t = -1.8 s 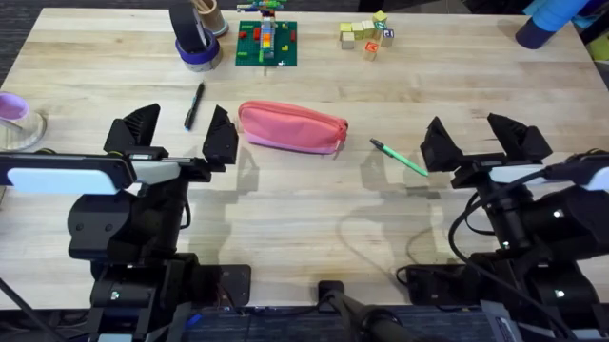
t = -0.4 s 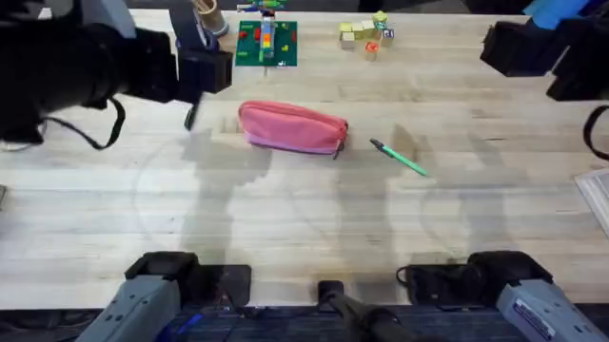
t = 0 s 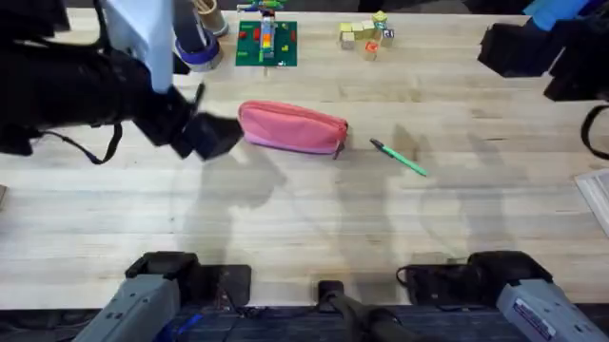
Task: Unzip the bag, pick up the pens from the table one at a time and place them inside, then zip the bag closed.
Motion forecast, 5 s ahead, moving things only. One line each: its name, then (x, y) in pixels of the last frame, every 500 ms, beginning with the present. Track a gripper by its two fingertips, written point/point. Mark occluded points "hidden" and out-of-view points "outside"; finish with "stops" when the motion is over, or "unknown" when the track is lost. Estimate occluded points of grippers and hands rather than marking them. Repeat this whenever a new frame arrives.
robot's left gripper: (191, 70)/(235, 115) (208, 67)/(230, 129) (234, 75)/(244, 125) (246, 75)/(254, 117) (254, 89)/(259, 120) (257, 105)/(257, 105) stops
robot's right gripper: (494, 32)/(564, 32) (494, 32)/(564, 32) (493, 33)/(564, 30) (494, 33)/(565, 30) (494, 33)/(565, 30) (466, 41)/(527, 34) (373, 93)/(411, 94) (349, 112)/(385, 117) (348, 108)/(384, 117) (331, 124)/(369, 131) (321, 125)/(359, 131)

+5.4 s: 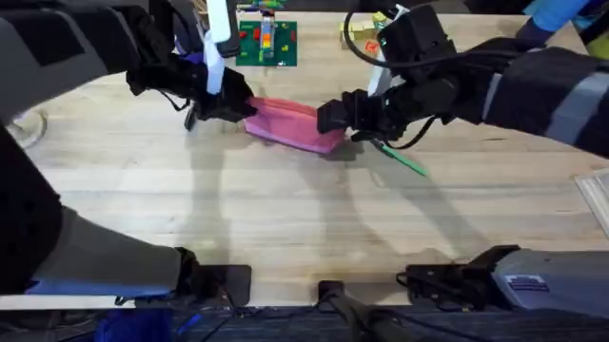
robot's right gripper: (324, 129)/(352, 134) (332, 130)/(341, 133) (335, 131)/(339, 132) (338, 127)/(340, 127) (339, 122)/(339, 123) (329, 111)/(329, 111) (333, 103)/(333, 103) (318, 95)/(318, 95) (292, 93)/(292, 93) (265, 89)/(265, 89) (247, 89)/(247, 89)

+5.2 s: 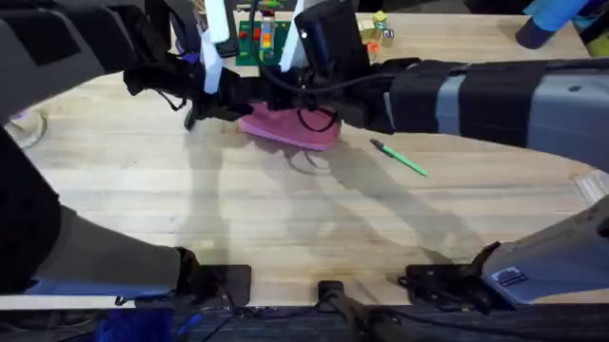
robot's left gripper: (254, 105)/(254, 105) (254, 105)/(254, 105) (254, 105)/(254, 105) (251, 85)/(258, 124) (225, 60)/(243, 106) (208, 70)/(231, 122) stops
robot's right gripper: (236, 88)/(256, 87) (265, 84)/(305, 69) (279, 95)/(311, 55) (281, 86)/(312, 41) (284, 82)/(310, 45) (289, 63)/(289, 63) (290, 87)/(290, 87) (290, 97)/(290, 97) (288, 110)/(288, 110) (280, 124)/(296, 96) (281, 131)/(300, 97)

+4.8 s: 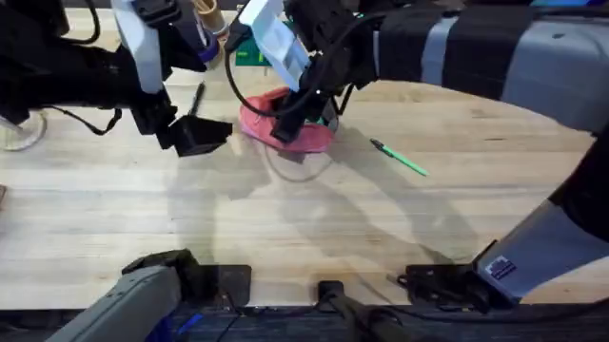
green pen: (399, 158) (399, 158) (399, 158) (399, 158) (399, 158) (399, 158) (400, 156) (404, 149) (390, 122) (356, 78) (319, 91)
robot's right gripper: (279, 127)/(297, 94) (295, 128)/(316, 93) (355, 116)/(384, 83) (395, 105)/(430, 82) (396, 146)/(429, 125) (389, 160)/(420, 140) (395, 159)/(415, 146) (406, 148)/(406, 148) (400, 118)/(400, 118) (356, 75)/(357, 75) (318, 89)/(318, 89)

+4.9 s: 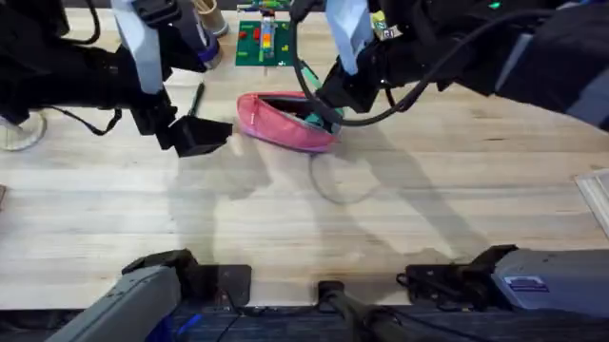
green pen: (321, 88) (311, 101) (299, 113) (297, 115) (300, 118) stops
robot's left gripper: (207, 71)/(231, 122) (207, 71)/(231, 122) (207, 71)/(231, 122) (207, 71)/(231, 122) (207, 71)/(231, 122) (203, 72)/(227, 122) (153, 57)/(196, 98) (155, 64)/(198, 96) (164, 83)/(203, 106) (178, 98)/(212, 117) (186, 103)/(212, 118)
robot's right gripper: (319, 87)/(320, 87) (312, 103)/(312, 103) (300, 114)/(300, 113) (299, 116)/(299, 116) (295, 132)/(297, 88) (286, 110)/(301, 65) (297, 69)/(328, 26) (304, 64)/(340, 22) (309, 61)/(345, 21) stops

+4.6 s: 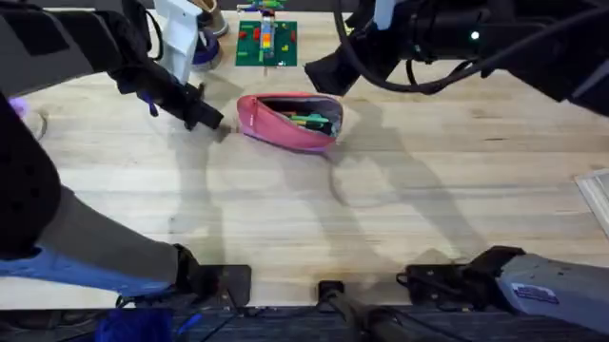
black pen: (195, 105) (200, 106) (207, 108) (202, 103) (199, 68) (239, 55) (300, 69) (318, 97) (314, 117) (305, 122) (302, 123)
robot's left gripper: (180, 100)/(213, 119) (193, 107)/(210, 116) (205, 110)/(205, 111) (203, 110)/(204, 110) (182, 68)/(182, 68) (235, 50)/(235, 51) (284, 69)/(284, 69) (305, 95)/(305, 95) (300, 113)/(300, 113) (282, 115)/(282, 118) (280, 96)/(282, 135)
robot's right gripper: (309, 61)/(346, 21) (309, 61)/(346, 21) (309, 61)/(346, 21) (310, 62)/(347, 22) (344, 83)/(384, 41) (377, 107)/(421, 61) (397, 130)/(442, 79) (396, 123)/(442, 71) (396, 123)/(442, 71) (396, 123)/(442, 72) (392, 123)/(437, 73)

